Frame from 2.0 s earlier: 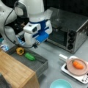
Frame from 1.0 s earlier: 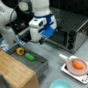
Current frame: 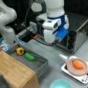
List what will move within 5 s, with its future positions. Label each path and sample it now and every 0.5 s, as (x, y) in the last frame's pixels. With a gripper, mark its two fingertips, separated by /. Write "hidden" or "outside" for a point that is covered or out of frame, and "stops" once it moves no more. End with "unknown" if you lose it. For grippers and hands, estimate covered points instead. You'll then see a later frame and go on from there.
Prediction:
gripper: (55, 45)/(62, 38) (59, 47)/(66, 40) (65, 49)/(73, 41) (70, 51)/(77, 43) (73, 56)/(81, 48) (74, 62)/(81, 54) (74, 66)/(82, 58) (74, 67)/(82, 59) (75, 67)/(82, 59) (75, 67)/(82, 59) (74, 68)/(82, 61)

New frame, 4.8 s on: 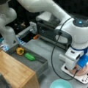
orange toy carrot: (78, 65) (78, 65) (78, 65) (78, 65) (78, 65) (78, 65) (78, 65) (78, 61) (77, 56) (76, 50) (73, 47)
gripper: (74, 68)/(82, 60) (73, 69)/(81, 61) (73, 69)/(80, 62) (73, 69)/(80, 62) (74, 68)/(80, 61) (76, 66)/(79, 63) (75, 67)/(79, 64) (74, 61)/(77, 58) (74, 57)/(77, 54) (72, 52)/(75, 49) (69, 48)/(72, 45)

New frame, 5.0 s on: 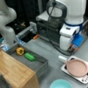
orange toy carrot: (73, 47) (69, 44) (65, 42) (60, 41) (56, 38) (54, 35) (51, 35) (48, 38) (45, 40) (43, 44) (40, 46)
gripper: (69, 48)/(72, 45) (67, 46)/(69, 42) (65, 45)/(65, 41) (59, 44)/(59, 41) (57, 41)/(55, 38) (56, 37)/(53, 34) (54, 38)/(50, 35) (50, 40)/(46, 38) (48, 42)/(43, 40) (46, 46)/(42, 44) (43, 48)/(38, 46)

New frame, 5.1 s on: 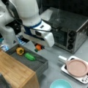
orange toy carrot: (39, 47) (36, 48) (34, 51) (34, 55) (35, 57) (37, 60) (40, 63) (41, 64) stops
gripper: (42, 48)/(37, 46) (38, 50)/(34, 48) (37, 52)/(33, 50) (37, 56)/(33, 54) (37, 57)/(34, 56) (40, 58)/(32, 54) (40, 58)/(31, 54) (38, 57)/(31, 51) (35, 52)/(31, 46) (34, 49)/(33, 41) (35, 42)/(39, 35)

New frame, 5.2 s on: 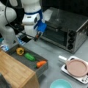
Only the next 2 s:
gripper: (36, 40)/(41, 33) (37, 39)/(41, 32) (36, 39)/(42, 32) (35, 39)/(42, 32) (35, 39)/(42, 32)

